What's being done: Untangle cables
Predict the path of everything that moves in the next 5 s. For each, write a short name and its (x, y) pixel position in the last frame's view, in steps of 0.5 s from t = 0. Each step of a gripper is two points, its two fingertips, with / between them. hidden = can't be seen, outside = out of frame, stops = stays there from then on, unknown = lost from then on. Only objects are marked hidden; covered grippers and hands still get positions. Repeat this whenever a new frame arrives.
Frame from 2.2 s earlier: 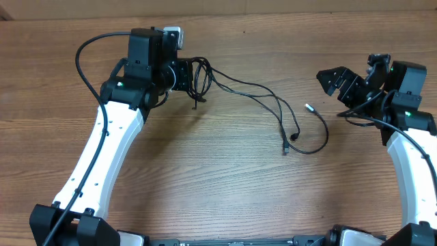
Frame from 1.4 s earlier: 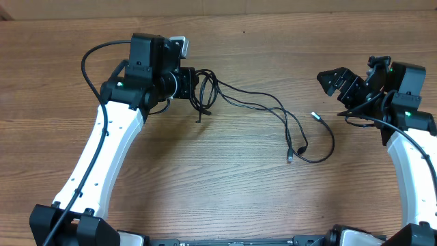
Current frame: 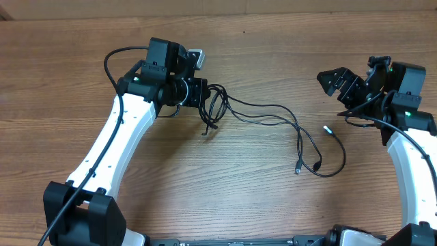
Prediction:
black cable with silver plugs: (269, 128) (266, 127) (263, 126) (259, 125) (257, 133) (252, 144) (264, 143) (268, 139) (252, 144) (241, 148) (239, 149)
black USB cable: (244, 121) (242, 120) (239, 119) (238, 119) (238, 120) (237, 124) (252, 119) (258, 114) (243, 119) (233, 125) (231, 126)
black USB cable: (254, 118) (250, 117) (247, 117) (244, 116) (245, 115) (243, 117) (263, 114) (273, 111) (256, 116) (246, 122) (245, 123)
robot's left gripper: (208, 93)/(209, 93) (211, 94)/(211, 94) (199, 88)/(199, 87) (203, 88)/(203, 88) (204, 87)/(204, 87) (204, 89)/(214, 90) (190, 86)/(195, 85) (171, 80)/(180, 76) (176, 77)/(184, 73) (174, 80)/(186, 76) (182, 90)/(196, 80)
robot's right gripper: (320, 77)/(340, 93) (316, 71)/(335, 85) (239, 113)/(252, 95) (233, 111)/(244, 93) (236, 109)/(236, 109) (226, 119)/(226, 119) (249, 100)/(249, 100) (269, 94)/(269, 94) (225, 110)/(225, 110) (221, 121)/(237, 122) (240, 108)/(269, 112)

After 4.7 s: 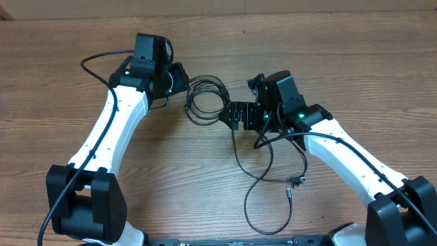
black cable with silver plugs: (239, 149) (239, 149) (240, 150) (246, 147) (247, 145) (245, 144) (243, 144) (242, 144) (236, 146) (216, 139) (213, 128)
black USB cable: (231, 126) (231, 126) (233, 127) (241, 125) (242, 122) (239, 119) (236, 117) (235, 115) (236, 119) (235, 119) (231, 107)
black USB cable: (245, 123) (245, 123) (247, 124) (253, 121) (253, 121) (247, 121) (242, 122) (241, 123) (240, 127) (237, 123) (237, 115)
robot's left gripper: (175, 81)/(187, 77) (197, 95)/(219, 76) (227, 110)/(240, 96) (239, 102)/(244, 96) (244, 97)/(244, 97) (239, 92)/(239, 92) (234, 108)/(234, 108) (233, 105)/(233, 105) (237, 106)/(237, 106) (230, 94)/(230, 94) (229, 61)/(232, 61)
robot's right gripper: (222, 116)/(248, 117) (269, 95)/(296, 107) (284, 103)/(310, 120) (286, 108)/(312, 124) (286, 113)/(313, 130) (278, 110)/(304, 125) (258, 90)/(276, 101) (232, 97)/(250, 104) (248, 84)/(270, 92) (285, 93)/(311, 107) (270, 103)/(294, 118)

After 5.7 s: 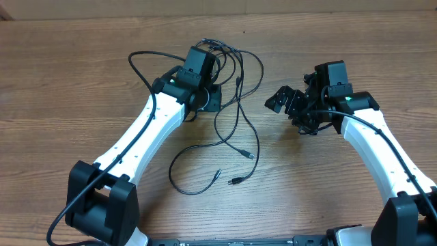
black cable with silver plugs: (208, 113) (208, 113) (208, 113) (208, 113) (208, 113) (206, 123) stops
black USB cable: (225, 91) (224, 91) (223, 91) (223, 91) (223, 92) (217, 85) (165, 83) (113, 80) (69, 79) (31, 79) (30, 83)
black USB cable: (236, 104) (236, 104) (236, 104) (236, 104) (236, 104) (234, 113) (233, 115) stops
robot's left gripper: (207, 99)/(212, 99) (205, 91)/(222, 92) (231, 72)/(249, 88) (238, 87)/(248, 100) (245, 89)/(245, 89) (224, 67)/(224, 67) (184, 51)/(184, 51) (103, 16)/(104, 16) (16, 11)/(16, 10) outside (23, 34)/(26, 28)
robot's right gripper: (268, 105)/(292, 121) (268, 105)/(292, 121) (268, 105)/(292, 121) (268, 105)/(292, 121) (268, 105)/(292, 121) (267, 94)/(290, 108) (261, 90)/(284, 105) (253, 98)/(277, 111) stops

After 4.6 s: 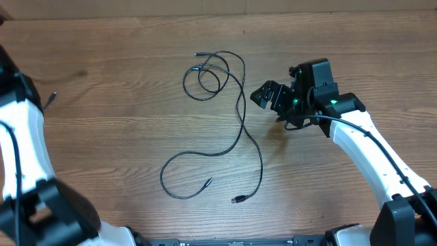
black USB cable: (24, 79) (32, 84) (40, 90) (48, 96) (47, 86) (43, 48) (38, 8) (38, 30) (38, 49) stops
robot's left gripper: outside (30, 59)/(42, 39) (22, 108)/(37, 81) (34, 113)/(50, 91) (40, 87)/(40, 86) (55, 29)/(56, 28) outside outside (14, 84)/(32, 59) (48, 31)/(73, 7) (172, 38)/(203, 37)

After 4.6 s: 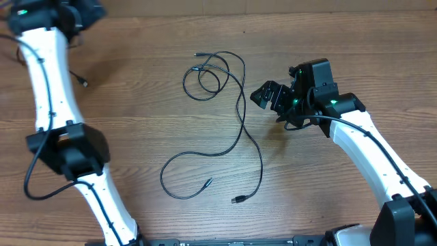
black cable with silver plugs: (206, 126) (206, 126) (206, 126) (206, 126) (199, 130) (193, 133) (187, 137) stops
black USB cable: (232, 118) (232, 118) (232, 118) (235, 119) (226, 103) (217, 87) (208, 70) (42, 49) (13, 81) (28, 58) (44, 48)
robot's left gripper: (83, 29)/(109, 8) (184, 42)/(214, 44) (198, 74)/(220, 75) (207, 84)/(207, 84) (184, 18)/(184, 18) (183, 29)/(183, 29) (194, 30)/(194, 30) (52, 1)/(52, 1) outside outside outside

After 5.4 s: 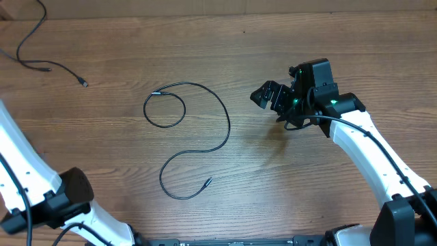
black USB cable: hidden (30, 87) (30, 97) (39, 106) (50, 111) (55, 111) (56, 111) (56, 111) (58, 115) (54, 72) (85, 10)
robot's left gripper: outside (15, 66)/(15, 66) outside (44, 124)/(39, 109) (57, 133)/(57, 104) (31, 89)/(42, 57) (57, 88)/(73, 71) (34, 105)/(51, 89) (57, 110)/(57, 110) (38, 30)/(38, 30) outside

